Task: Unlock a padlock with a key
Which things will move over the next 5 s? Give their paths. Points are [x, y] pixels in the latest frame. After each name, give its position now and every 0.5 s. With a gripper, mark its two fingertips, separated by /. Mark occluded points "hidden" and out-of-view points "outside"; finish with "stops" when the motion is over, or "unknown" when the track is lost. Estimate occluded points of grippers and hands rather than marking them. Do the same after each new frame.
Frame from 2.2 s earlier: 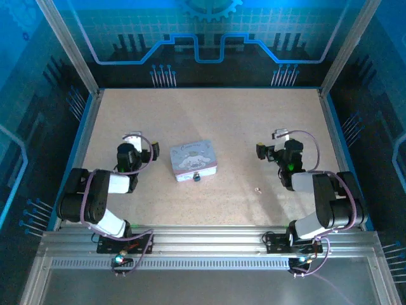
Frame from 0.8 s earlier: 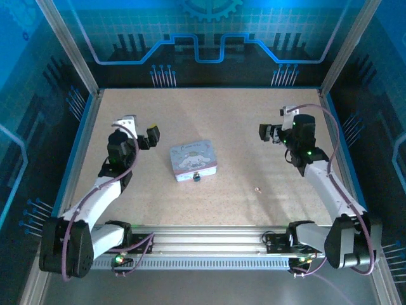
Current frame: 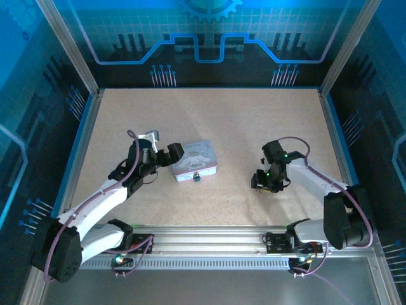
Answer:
small metal key: [258, 190] [258, 190] [258, 190] [256, 189] hidden hidden [225, 133] [224, 136] [223, 138] stops
robot's left gripper: [161, 151]/[179, 146] [160, 150]/[178, 145] [160, 150]/[178, 145] [159, 150]/[178, 144] [163, 150]/[180, 143] [183, 138]/[195, 132] [205, 134]/[216, 143] [216, 133]/[225, 145] [222, 135]/[224, 138] [223, 138]/[223, 138] [220, 139]/[221, 139]
robot's right gripper: [256, 187]/[265, 189] [257, 188]/[264, 190] [258, 188]/[263, 190] [259, 188]/[259, 188] [247, 167]/[247, 167] [233, 143]/[233, 143] [227, 128]/[227, 128] [225, 132]/[226, 132] [225, 133]/[225, 133] [226, 134]/[228, 134] [231, 140]/[235, 143]

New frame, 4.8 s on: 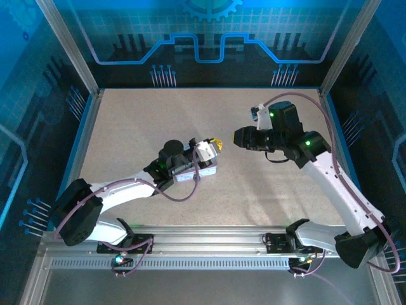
small metal key: [221, 142] [223, 140] [224, 141] [224, 142] [224, 142] [226, 141] [227, 126] [221, 121] [216, 126] [213, 127] [212, 128]
robot's left gripper: [220, 140]/[220, 140] [221, 138]/[221, 139] [222, 139]/[222, 139] [222, 139]/[222, 139] [222, 140]/[222, 140] [211, 131]/[220, 147] [184, 123]/[199, 129] [207, 118]/[212, 114] [211, 117]/[213, 115] [212, 117]/[213, 116] [212, 118]/[212, 118]
robot's right gripper: [234, 136]/[239, 138] [228, 140]/[232, 143] [225, 140]/[228, 144] [223, 141]/[226, 145] [224, 142]/[224, 142] [229, 141]/[229, 141] [231, 125]/[232, 125] [226, 120]/[227, 120] [219, 125]/[219, 125] [217, 125]/[217, 125] [218, 127]/[221, 127]

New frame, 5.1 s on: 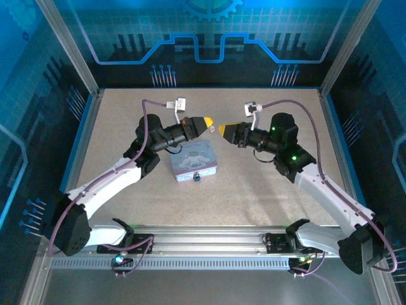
small metal key: [212, 128] [211, 128] [211, 128] [211, 128] [219, 135] [224, 139] [226, 141] [227, 143] [228, 145] [228, 148] [224, 152]
blue cartoon tin box: [193, 160] [193, 160] [193, 160] [193, 160] [193, 160] [193, 160] [195, 160] [202, 158] [208, 156] [214, 155] [214, 155]
small blue padlock: [197, 177] [197, 177] [197, 177] [197, 177] [197, 177] [197, 177] [197, 177] [200, 174] [204, 172] stops
robot's left gripper: [211, 118]/[211, 118] [211, 118]/[211, 118] [211, 118]/[211, 118] [210, 118]/[211, 118] [188, 124]/[199, 122] [155, 158]/[175, 150] [168, 159]/[184, 152] [176, 153]/[189, 150] [191, 139]/[203, 137] [199, 134]/[212, 134] [178, 140]/[193, 141]
robot's right gripper: [221, 125]/[224, 125] [215, 128]/[218, 128] [212, 127]/[214, 127] [213, 128]/[213, 128] [222, 136]/[222, 136] [228, 141]/[228, 141] [228, 141]/[228, 141] [229, 142]/[229, 142] [231, 145]/[231, 145] [231, 147]/[231, 147] [224, 153]/[224, 153]

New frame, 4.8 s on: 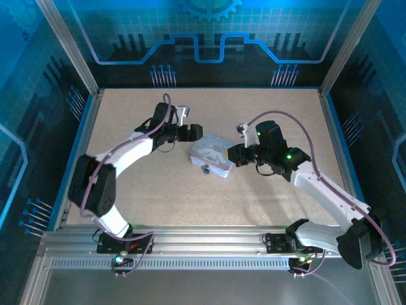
small metal key: [226, 151] [220, 153] [221, 154] [221, 154] [221, 154] [221, 154] [222, 155] [222, 155] [222, 155] [227, 156] [229, 171]
robot's left gripper: [187, 130]/[202, 131] [174, 160]/[189, 160] [188, 173]/[201, 174] [194, 171]/[206, 172] [198, 169]/[209, 170] [203, 166]/[212, 167] [208, 166]/[214, 168] [209, 166]/[215, 168] [211, 166]/[215, 167] stops
robot's right gripper: [228, 151]/[228, 151] [222, 154]/[222, 154] [223, 156]/[223, 156] [224, 156]/[224, 156] [224, 157]/[224, 157] [224, 156]/[224, 156] [224, 157]/[224, 157] [224, 156]/[224, 156] [224, 156]/[224, 156] [229, 156]/[229, 156] [233, 172]/[233, 172]

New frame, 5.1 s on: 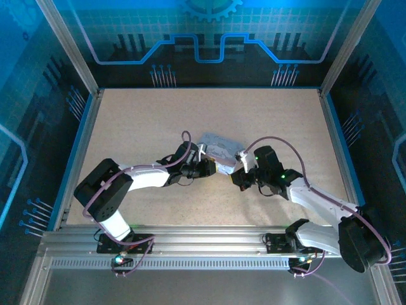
small metal key: [229, 175] [225, 179] [223, 175] [222, 173] [221, 172] [221, 171] [221, 170] [221, 170] [220, 169] stops
robot's right gripper: [232, 175]/[232, 175] [228, 180]/[228, 180] [226, 176]/[227, 175] [224, 174]/[224, 174] [223, 172]/[223, 172] [224, 172]/[224, 172] [224, 172]/[224, 172] [224, 171]/[224, 171] [223, 170]/[223, 170] [221, 169]/[221, 169] [220, 168]/[220, 168]

